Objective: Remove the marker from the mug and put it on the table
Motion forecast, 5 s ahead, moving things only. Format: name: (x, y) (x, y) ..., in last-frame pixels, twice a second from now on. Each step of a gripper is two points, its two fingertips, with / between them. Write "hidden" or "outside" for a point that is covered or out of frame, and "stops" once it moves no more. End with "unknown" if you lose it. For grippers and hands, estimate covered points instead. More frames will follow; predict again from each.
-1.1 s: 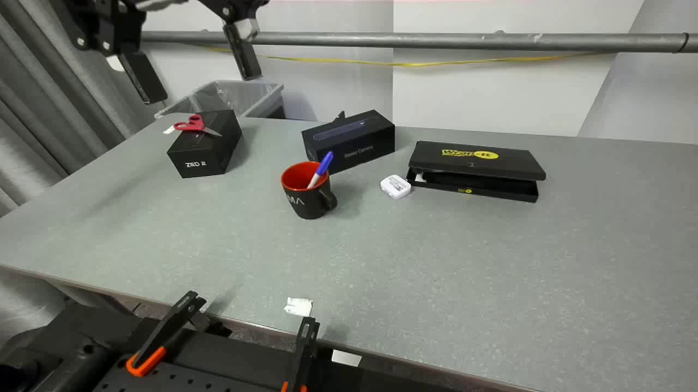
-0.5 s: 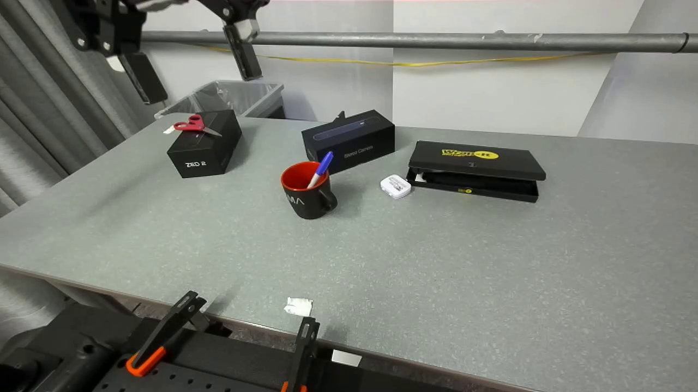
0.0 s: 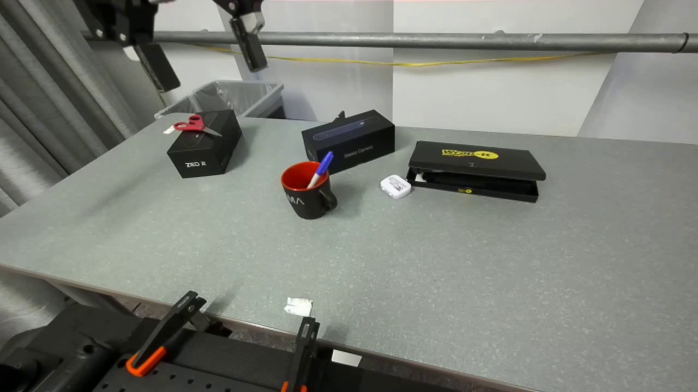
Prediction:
blue-capped marker: (317, 176) (317, 176) (317, 176) (317, 176) (317, 176) (317, 176) (317, 176) (319, 174) (320, 172) (319, 169) (273, 158)
gripper: (258, 65)/(178, 85) (303, 83)/(252, 85) (313, 98)/(267, 97) (309, 112)/(270, 107) (328, 136)/(298, 131) (342, 153)/(316, 148) (342, 157)/(318, 153) (342, 160)/(321, 155) (337, 163)/(329, 160) (338, 151)/(335, 150) (317, 98)/(313, 97)

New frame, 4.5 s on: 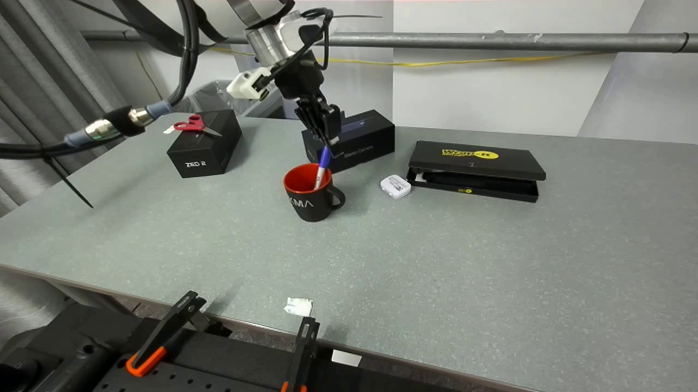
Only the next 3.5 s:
blue-capped marker: (322, 170) (276, 158) (230, 147) (237, 185) (248, 183) (257, 194) (264, 203) (265, 203)
gripper: (338, 153)/(335, 152) (321, 102)/(317, 100) (252, 124)/(248, 123) (254, 163)/(249, 162) (264, 162)/(260, 162) (270, 169)/(265, 170) (278, 166)/(259, 168) (284, 158)/(251, 163)

